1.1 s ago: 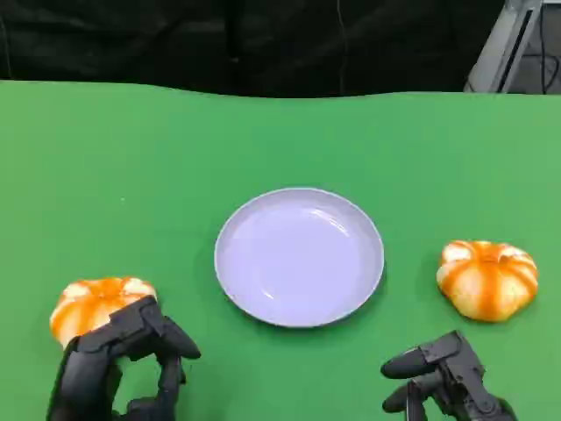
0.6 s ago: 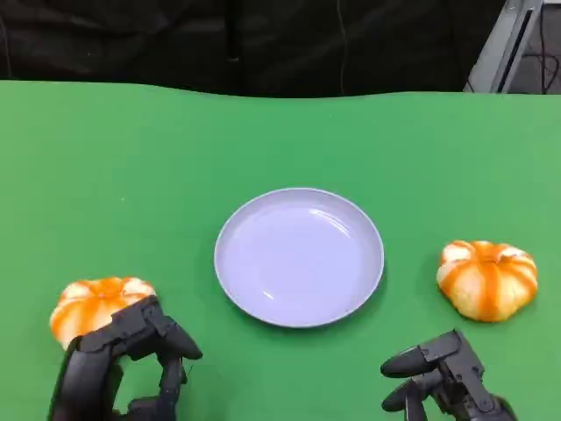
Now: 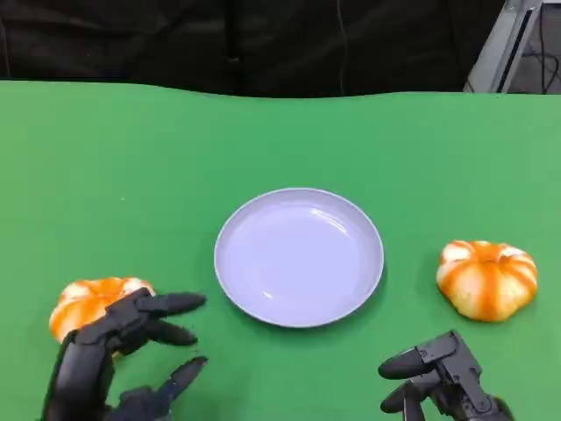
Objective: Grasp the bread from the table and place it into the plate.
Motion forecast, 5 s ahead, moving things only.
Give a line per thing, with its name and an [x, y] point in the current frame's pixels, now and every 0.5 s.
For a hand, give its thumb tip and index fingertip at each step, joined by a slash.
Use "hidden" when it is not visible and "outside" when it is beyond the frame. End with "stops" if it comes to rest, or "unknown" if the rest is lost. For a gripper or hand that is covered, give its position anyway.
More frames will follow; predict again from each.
round orange-striped bread: [103, 317] [103, 317] [103, 317] [104, 314] [115, 303] [152, 273] [207, 233] [275, 209] [307, 209] [299, 228] [291, 247]
left black robot hand: [204, 360]/[204, 300] [187, 357]/[161, 240] [171, 346]/[149, 244] [156, 336]/[146, 266] [156, 324]/[154, 281] [189, 301]/[187, 264] [237, 268]/[237, 231] [304, 246]/[311, 209] [335, 247]/[343, 208] [325, 261]/[333, 199] [315, 274]/[324, 190]
right black robot hand: [409, 384]/[380, 371] [405, 382]/[375, 367] [398, 384]/[369, 367] [395, 386]/[366, 370] [394, 388]/[364, 372] [393, 388]/[363, 372] [392, 388]/[362, 372] [393, 391]/[363, 376] [391, 393]/[362, 376] stops

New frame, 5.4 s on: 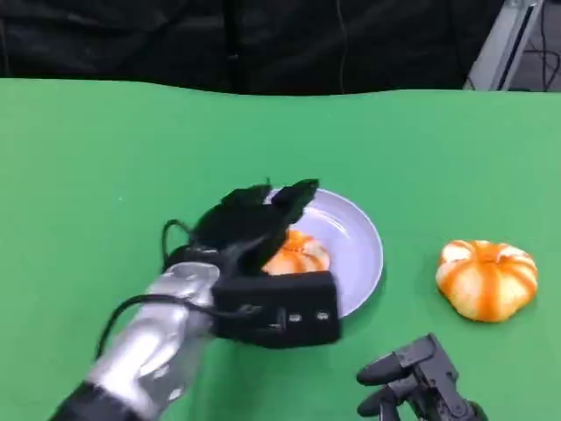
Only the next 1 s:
left black robot hand: [307, 285]/[316, 182] [242, 332]/[242, 227] [178, 337]/[204, 325]
right black robot hand: [387, 393]/[358, 377] [390, 391]/[360, 376] [396, 385]/[367, 370]

